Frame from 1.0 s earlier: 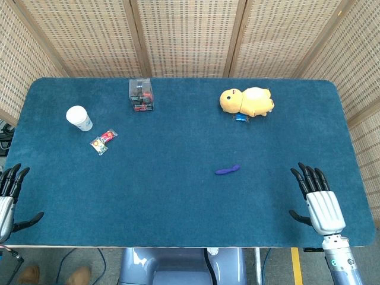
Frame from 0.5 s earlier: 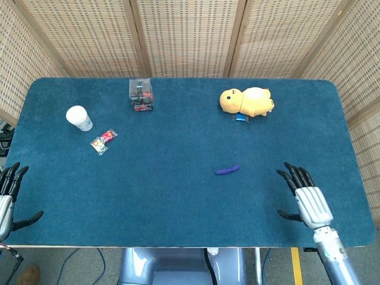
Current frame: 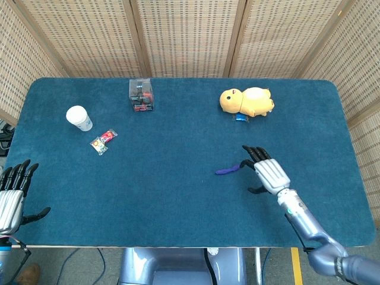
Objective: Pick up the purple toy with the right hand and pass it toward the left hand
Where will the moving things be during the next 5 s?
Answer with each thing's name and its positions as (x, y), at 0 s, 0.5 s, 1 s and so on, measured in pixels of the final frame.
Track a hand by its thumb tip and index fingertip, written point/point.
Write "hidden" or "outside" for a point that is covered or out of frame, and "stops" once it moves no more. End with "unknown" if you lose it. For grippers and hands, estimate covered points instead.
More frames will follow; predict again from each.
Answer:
purple toy: (227, 170) (227, 170) (227, 170) (227, 170) (227, 170) (223, 169) (209, 164) (191, 160) (175, 162) stops
left robot hand: (50, 208)/(38, 164) (51, 206)/(40, 162) (53, 205)/(43, 162) (53, 205)/(44, 162) (54, 205)/(44, 162) (55, 204)/(46, 161) (64, 195)/(63, 152) (95, 182)/(104, 144) (141, 173)/(157, 146) (163, 171)/(175, 155) (167, 169)/(174, 160)
right robot hand: (249, 189)/(240, 166) (236, 176)/(229, 164) (232, 173)/(227, 165) (232, 172)/(228, 166) (232, 172)/(229, 167) (227, 171)/(224, 166) (214, 166)/(212, 161) (196, 163)/(194, 158) (180, 164)/(178, 160) stops

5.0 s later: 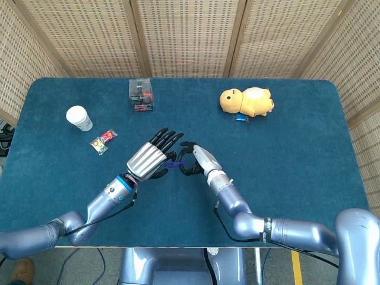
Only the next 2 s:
robot's left hand: (181, 151) (183, 150) (186, 150) (187, 149) (187, 147)

